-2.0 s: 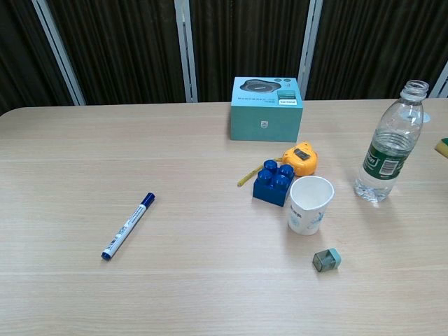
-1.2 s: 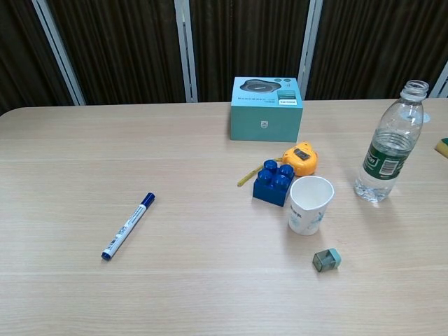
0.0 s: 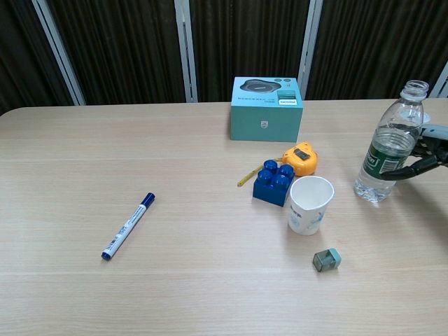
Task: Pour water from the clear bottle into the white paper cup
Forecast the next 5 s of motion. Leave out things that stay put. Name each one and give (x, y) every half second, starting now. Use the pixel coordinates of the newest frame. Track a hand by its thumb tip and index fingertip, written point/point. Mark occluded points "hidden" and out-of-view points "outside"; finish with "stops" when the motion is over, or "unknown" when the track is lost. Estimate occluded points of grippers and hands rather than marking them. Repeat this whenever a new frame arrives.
clear plastic water bottle with green label: (390, 146) (389, 144) (388, 136) (416, 108) (420, 124) (398, 143) (387, 151) (381, 157) (379, 157) (379, 153) (382, 150)
right five-fingered robot hand: (380, 176)/(382, 126) (362, 167)/(366, 125) (359, 155)/(365, 139) (386, 136)/(389, 116) (402, 152)/(399, 123) (391, 170)/(380, 126) (385, 177)/(371, 132) (383, 180)/(366, 137) (382, 179)/(364, 136) (384, 175)/(365, 133) (387, 171)/(368, 129)

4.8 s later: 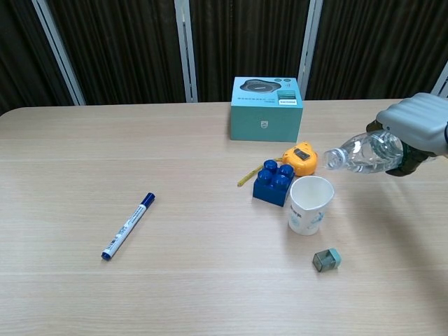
clear plastic water bottle with green label: (381, 150) (384, 148) (384, 149) (384, 150) (382, 141) (386, 118) (389, 116) (387, 133) (385, 144) (384, 148) (384, 148)
right five-fingered robot hand: (386, 172)/(366, 130) (390, 169)/(370, 127) (390, 170)/(370, 128) (389, 171)/(369, 129) (375, 165)/(369, 120) (360, 143)/(365, 115) (357, 137)/(364, 123) (354, 150)/(362, 137) (354, 160)/(360, 131) (362, 173)/(366, 130) (388, 186)/(383, 128)

